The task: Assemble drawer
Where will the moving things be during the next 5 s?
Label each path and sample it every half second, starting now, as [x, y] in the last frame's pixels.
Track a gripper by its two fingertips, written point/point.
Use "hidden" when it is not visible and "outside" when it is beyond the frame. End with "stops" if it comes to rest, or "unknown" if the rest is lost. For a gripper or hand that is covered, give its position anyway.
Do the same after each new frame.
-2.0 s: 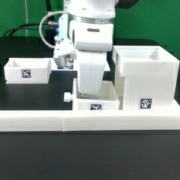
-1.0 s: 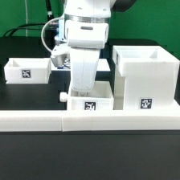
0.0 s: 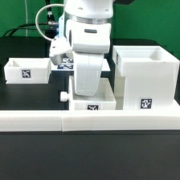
white drawer with knob: [91, 98] [90, 98] [90, 98] [89, 98] [90, 98] [95, 98] [99, 98] [102, 98] [103, 98] stops
robot gripper: [84, 99]/[83, 84] [83, 99]/[83, 85] [83, 100]/[84, 86] [84, 99]/[86, 86] [86, 99]/[89, 86] [88, 99]/[88, 86] [89, 100]/[88, 86] [91, 100]/[89, 86] [93, 100]/[90, 86] [94, 100]/[91, 86] [95, 98]/[93, 84]

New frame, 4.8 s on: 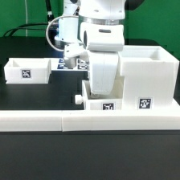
white drawer with knob: [105, 98] [104, 98] [104, 98] [104, 98] [104, 98] [104, 98] [105, 98] [105, 98] [108, 98] [120, 98] [133, 98]
robot gripper: [95, 100]/[93, 86] [95, 96]/[93, 82] [93, 87]/[91, 73] [76, 84]/[76, 70] [63, 93]/[64, 77] [66, 98]/[67, 82] [75, 99]/[76, 83] [72, 100]/[73, 84] [70, 102]/[72, 85] [84, 102]/[85, 85] [99, 103]/[99, 85]

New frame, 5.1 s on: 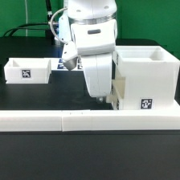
robot gripper: [102, 103]/[101, 85] [90, 103]/[92, 86] [68, 95]/[76, 77] [66, 91]/[76, 76] [60, 88]/[77, 75] [51, 80]/[80, 72] [48, 74]/[79, 69] [47, 68]/[78, 65] [44, 66]/[75, 64] [39, 67]/[68, 66] [38, 72]/[65, 71]

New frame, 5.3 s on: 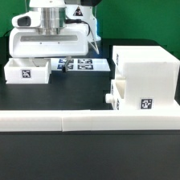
white drawer with knob: [28, 71] [30, 71] [33, 71] [39, 70] [45, 69] [51, 69] [58, 71] [66, 73] [70, 74] [77, 76] [84, 78]
robot gripper: [38, 73]/[64, 72] [49, 73]/[54, 72] [51, 73]/[54, 72] [56, 70]/[60, 69] [61, 68]/[65, 67] [64, 67]/[69, 64] [64, 69]/[68, 65] [65, 71]/[67, 62] [64, 73]/[66, 62] [70, 75]/[71, 63] [76, 77]/[77, 64]

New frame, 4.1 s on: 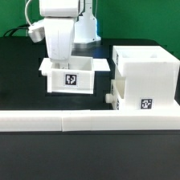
white drawer with knob: [71, 75] [78, 76] [86, 78] [93, 80] [96, 80] [96, 81] [97, 80] [99, 80] [100, 80] stops
robot gripper: [64, 73]/[66, 62] [71, 75]/[72, 63] [77, 77]/[78, 64] [84, 79]/[84, 66] [86, 79]/[86, 66] [86, 79]/[86, 66] [87, 79]/[87, 66] [89, 79]/[88, 66] stops

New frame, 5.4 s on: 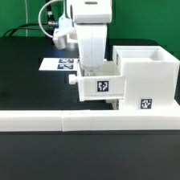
white drawer with knob: [101, 81] [102, 81] [102, 81] [103, 81] [103, 81] [103, 81] [104, 81] [105, 81] [106, 81] stops
robot gripper: [90, 80]/[89, 67] [91, 80]/[91, 67] [92, 80]/[91, 67] [93, 80]/[93, 67] [93, 80]/[93, 67] [93, 80]/[93, 67] [94, 80]/[93, 67] [94, 80]/[92, 67] [94, 80]/[92, 67] [95, 79]/[92, 66] [96, 77]/[91, 62]

